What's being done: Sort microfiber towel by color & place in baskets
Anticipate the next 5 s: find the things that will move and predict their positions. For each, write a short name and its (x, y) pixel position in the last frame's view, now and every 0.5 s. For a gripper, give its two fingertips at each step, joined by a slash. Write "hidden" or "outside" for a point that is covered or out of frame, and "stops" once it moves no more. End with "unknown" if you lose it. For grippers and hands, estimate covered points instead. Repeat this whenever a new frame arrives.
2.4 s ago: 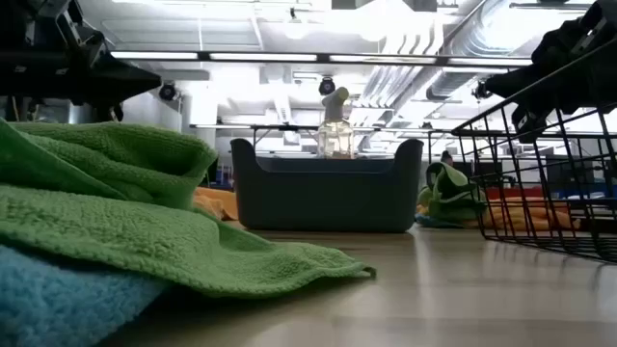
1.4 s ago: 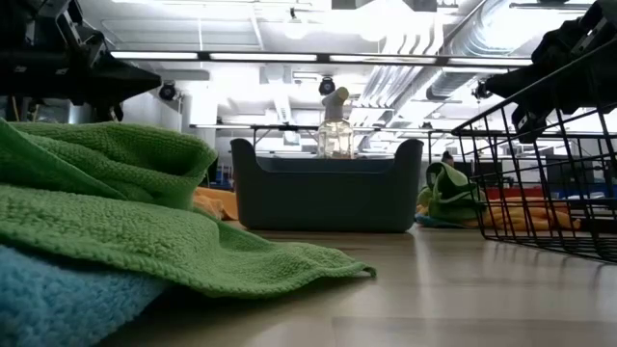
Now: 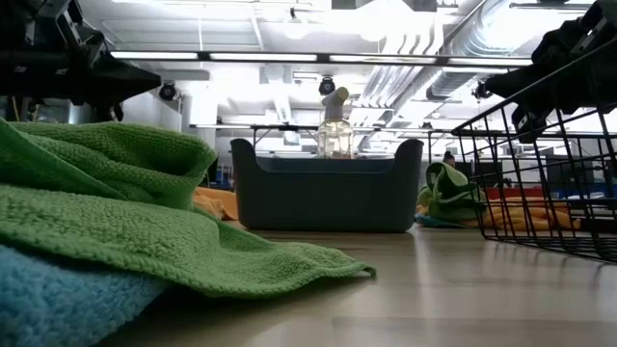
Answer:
orange towel: (210, 203) (210, 203) (210, 203) (210, 203) (210, 203) (209, 202) (213, 178) (281, 92) (327, 67) (328, 122) (315, 146)
robot's left gripper: (161, 83)/(161, 83) (164, 56)/(164, 56) (186, 65)/(186, 65) (146, 165)/(156, 163) (150, 178)/(165, 177) (167, 194)/(181, 190) (186, 117)/(187, 117) outside outside (339, 51)/(339, 51) (311, 85)/(311, 85)

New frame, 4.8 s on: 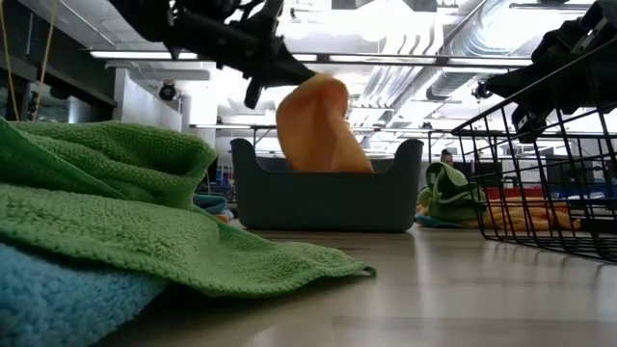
orange towel: (320, 143) (308, 153) (304, 195) stops
blue towel: (201, 206) (201, 206) (201, 206) (201, 206) (200, 206) (208, 149) (191, 22) (54, 6) hidden hidden hidden
robot's left gripper: (315, 79)/(315, 79) (302, 89)/(305, 84) (277, 82)/(285, 71) (179, 161)/(189, 159) (165, 194)/(172, 197) (183, 151)/(183, 151) outside outside outside outside outside

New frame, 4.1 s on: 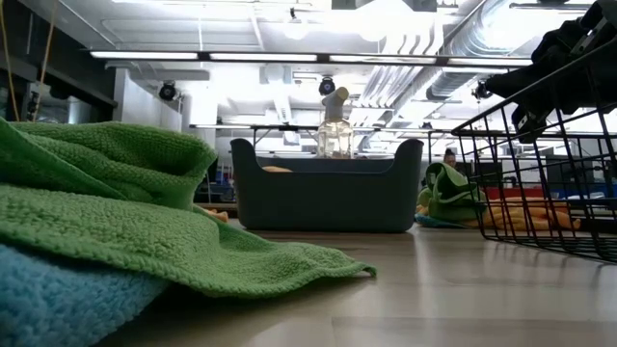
robot's left gripper: outside outside outside outside outside outside (147, 73)/(110, 31) (128, 177)/(82, 137) (136, 133)/(131, 126) (178, 53)/(176, 49) (126, 135)/(89, 99)

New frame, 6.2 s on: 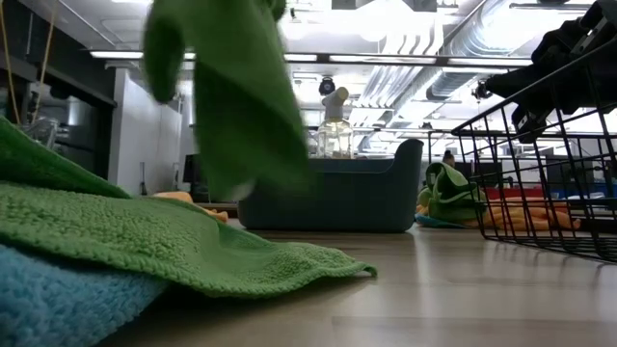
green towel: (231, 85) (257, 73) (283, 61) (291, 52) (286, 46) (383, 48) (504, 53) (596, 48) (598, 135) (588, 202) (588, 202)
robot's left gripper: outside outside outside outside outside outside (231, 8)/outside outside outside outside outside
robot's right gripper: (486, 87)/(486, 87) (486, 43)/(486, 43) outside outside outside outside outside outside outside outside outside/(326, 44)

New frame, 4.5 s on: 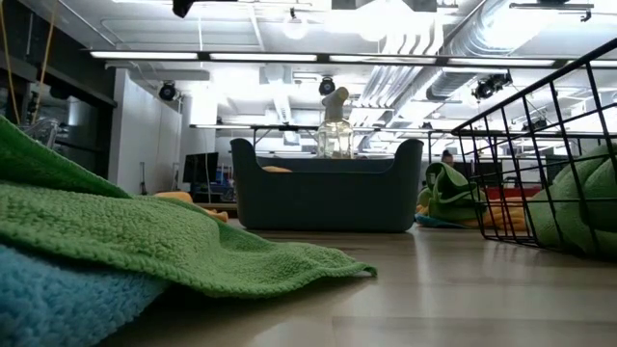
green towel: (140, 229) (140, 229) (140, 229) (140, 229) (144, 223) (184, 198) (260, 100) (434, 43) (530, 58) (569, 126) (584, 179)
blue towel: (53, 289) (53, 289) (53, 289) (53, 289) (62, 286) (227, 263) (313, 243) (337, 235) stops
robot's right gripper: outside outside/(326, 44) (275, 157)/(274, 187) (260, 235)/(261, 231) (297, 277)/(292, 271) (344, 131)/(344, 131) outside outside outside outside outside

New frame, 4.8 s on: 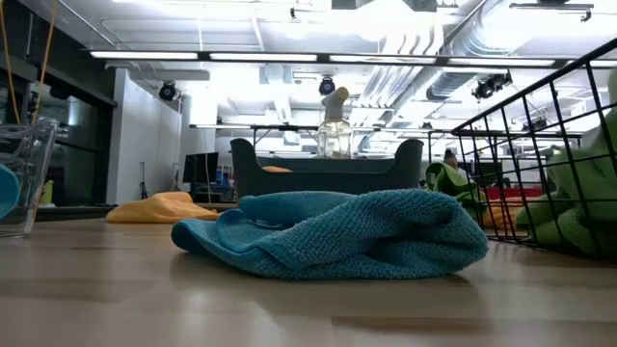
green towel: (585, 175) (584, 183) (583, 185) (583, 185) (583, 185) (583, 185) (583, 185) (583, 185) (583, 185) (583, 189) (583, 193)
green towel: (450, 195) (450, 195) (450, 195) (450, 195) (450, 195) (451, 193) (435, 114) hidden (564, 145) (564, 147) (562, 156)
robot's right gripper: outside outside outside (475, 86)/(508, 93) (443, 156)/(474, 167) (432, 183)/(457, 191) (432, 76)/(432, 77) outside outside outside outside

